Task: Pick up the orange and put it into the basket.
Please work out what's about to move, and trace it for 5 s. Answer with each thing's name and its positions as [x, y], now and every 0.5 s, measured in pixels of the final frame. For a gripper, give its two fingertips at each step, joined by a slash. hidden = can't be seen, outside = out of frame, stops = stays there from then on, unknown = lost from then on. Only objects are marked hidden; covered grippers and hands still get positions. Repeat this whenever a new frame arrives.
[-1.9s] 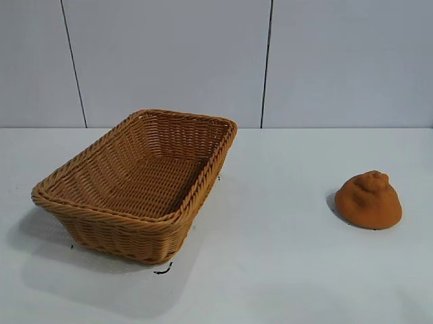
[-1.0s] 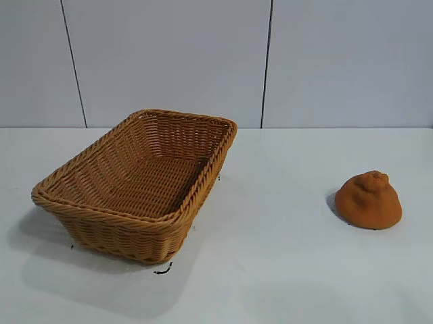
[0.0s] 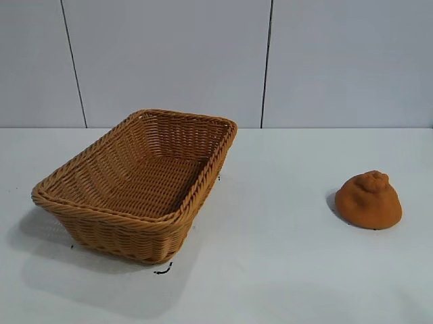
brown wicker basket: [135, 186] [135, 186] [135, 186] [135, 186] [135, 186] [135, 186] [135, 186] [141, 186] [149, 184] [159, 155] [151, 144]
left gripper: outside outside outside [42, 65]/[0, 101] [82, 101]/[0, 132] [104, 152]/[28, 195] [120, 204]/[61, 263] [113, 220]/[81, 259] [102, 220]/[94, 237] [90, 166]/[80, 181] [57, 150]/[41, 150]

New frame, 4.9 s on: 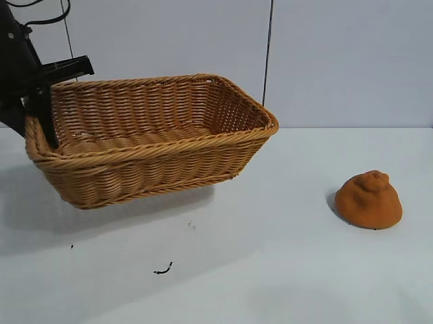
brown wicker basket: [150, 140] [156, 164] [163, 188] [166, 198] stops
left gripper: [55, 147]/[39, 147] [67, 166]/[51, 165] [79, 184]/[63, 182] [97, 187]/[60, 191] [110, 168]/[44, 180] [87, 107]/[20, 112] outside outside outside outside outside

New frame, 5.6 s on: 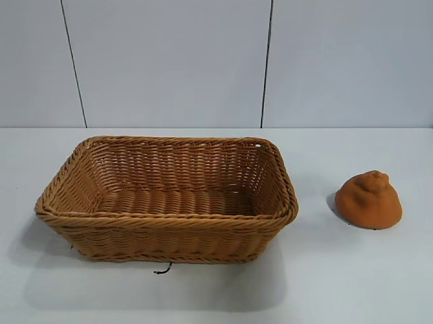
knobby orange: [368, 200] [368, 200] [368, 200] [368, 200] [375, 157] [379, 112] [298, 91] [205, 117] [179, 178] [177, 197] [178, 198]
right gripper: outside [381, 129]/[432, 135] [348, 176]/[415, 183] [344, 193]/[404, 200] [364, 152]/[403, 150] [378, 109]/[400, 99] [297, 89]/[319, 77] [204, 117]/[222, 104] [178, 178]/[194, 165] [159, 170]/[208, 156] [201, 135]/[269, 125]

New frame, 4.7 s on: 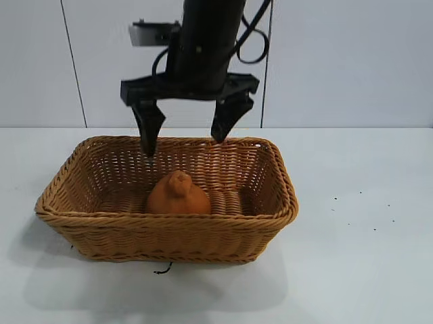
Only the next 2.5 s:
right gripper: [149, 156]/[218, 142] [242, 118]/[309, 112] [336, 81]/[401, 82] outside outside outside

